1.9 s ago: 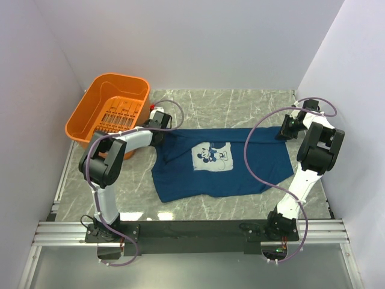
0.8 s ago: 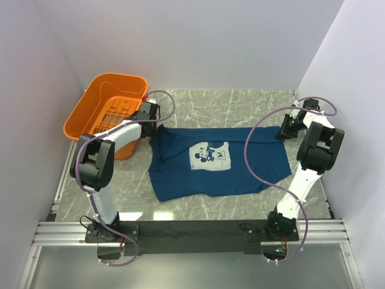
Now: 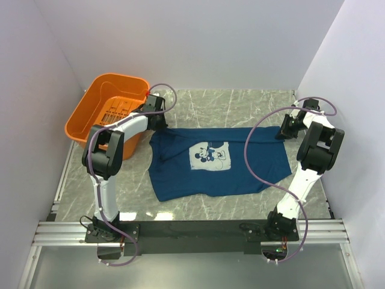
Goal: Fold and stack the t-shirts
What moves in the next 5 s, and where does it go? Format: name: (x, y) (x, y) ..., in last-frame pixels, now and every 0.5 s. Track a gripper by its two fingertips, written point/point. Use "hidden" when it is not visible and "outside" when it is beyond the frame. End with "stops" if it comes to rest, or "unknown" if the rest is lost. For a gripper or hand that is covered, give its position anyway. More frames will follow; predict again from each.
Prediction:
robot's left gripper: (163, 128)/(165, 127) (158, 135)/(158, 135) (154, 136)/(166, 131) (150, 122)/(167, 118) (126, 136)/(147, 135) (121, 138)/(142, 138) stops
robot's right gripper: (276, 138)/(277, 138) (276, 138)/(277, 138) (275, 135)/(277, 136) (244, 127)/(247, 125) (191, 149)/(189, 141) (177, 139)/(174, 131) (177, 143)/(174, 136) (177, 143)/(175, 139) (176, 140)/(176, 140) (183, 148)/(183, 148) (190, 168)/(190, 168)

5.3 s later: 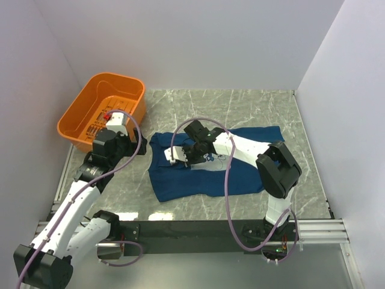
robot's left gripper: (125, 140)/(146, 140) (132, 144)/(150, 143) (149, 144)/(159, 139) (157, 141)/(167, 137) (156, 142)/(165, 138) (159, 140)/(164, 138) (163, 134)/(163, 134) (163, 133)/(163, 133) (162, 130)/(162, 130) (160, 127)/(160, 127) (154, 125)/(159, 124)
robot's right gripper: (188, 162)/(188, 162) (191, 165)/(190, 159) (234, 130)/(238, 127) (263, 134)/(267, 134) (276, 132)/(281, 133) (277, 138)/(282, 139) (279, 139)/(284, 141) (280, 137)/(284, 139) (282, 139)/(282, 139) stops

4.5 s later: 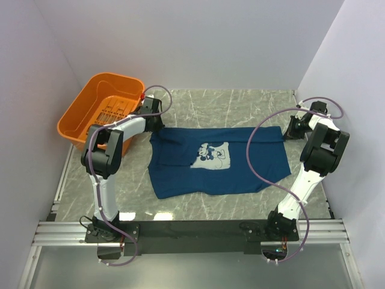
robot's left gripper: (160, 128)/(160, 128) (154, 125)/(159, 124) (155, 118)/(163, 116) (137, 138)/(155, 135) (112, 149)/(132, 146) (108, 150)/(128, 147) stops
robot's right gripper: (283, 138)/(283, 138) (284, 138)/(284, 138) (290, 127)/(296, 128) (237, 158)/(240, 150) (174, 163)/(174, 155) (168, 166)/(169, 159) (171, 168)/(171, 162) (173, 166)/(173, 166) (176, 167)/(176, 160) (180, 166)/(180, 162) (182, 162)/(182, 162)

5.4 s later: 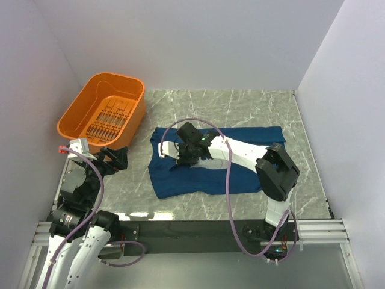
robot's left gripper: (105, 150)/(125, 146) (106, 150)/(126, 146) (135, 156)/(150, 152) (142, 184)/(154, 173) (120, 177)/(130, 163) (123, 181)/(133, 168) (133, 179)/(143, 168) (166, 193)/(176, 189) (188, 185)/(201, 183) (194, 181)/(194, 181) (178, 177)/(180, 175)
robot's right gripper: (186, 160)/(186, 160) (188, 167)/(187, 162) (222, 155)/(224, 146) (208, 200)/(205, 191) (184, 195)/(182, 186) (183, 187)/(183, 187) (194, 157)/(198, 150) (207, 152)/(210, 145) (227, 145)/(231, 138) (230, 150)/(233, 143) (214, 178)/(213, 169)

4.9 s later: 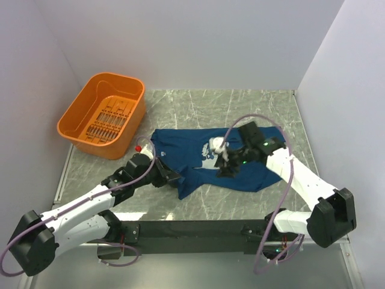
robot's left gripper: (178, 177)/(180, 176) (159, 173)/(166, 169) (134, 169)/(144, 164) (131, 157)/(146, 164) (167, 168)/(173, 186) (178, 181)/(182, 200) (174, 175)/(181, 192) (177, 174)/(184, 191) (175, 169)/(182, 179) (175, 172)/(176, 173) (170, 162)/(180, 171)
robot's right gripper: (216, 176)/(215, 167) (201, 196)/(198, 187) (189, 207)/(185, 198) (190, 198)/(190, 198) (198, 188)/(198, 188) (194, 177)/(194, 177) (188, 170)/(188, 170) (186, 164)/(186, 164) (187, 157)/(187, 157) stops

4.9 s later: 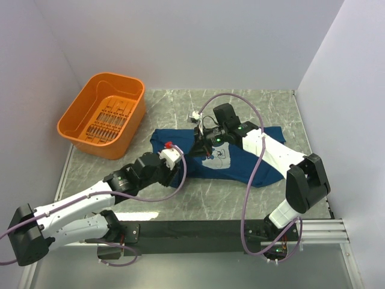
robot's left gripper: (170, 164)/(177, 172) (178, 159)/(191, 169) (173, 163)/(180, 166) (169, 163)/(173, 164) (174, 167)/(174, 167) (173, 170)/(173, 170) (174, 177)/(174, 177) stops
robot's right gripper: (187, 156)/(187, 156) (187, 156)/(187, 156) (187, 155)/(187, 155) (187, 155)/(187, 155) (189, 156)/(189, 156) (228, 169)/(229, 157) (276, 186)/(279, 175) (274, 180)/(275, 170) (270, 171)/(270, 163) (271, 173)/(271, 164) (273, 166)/(274, 165)

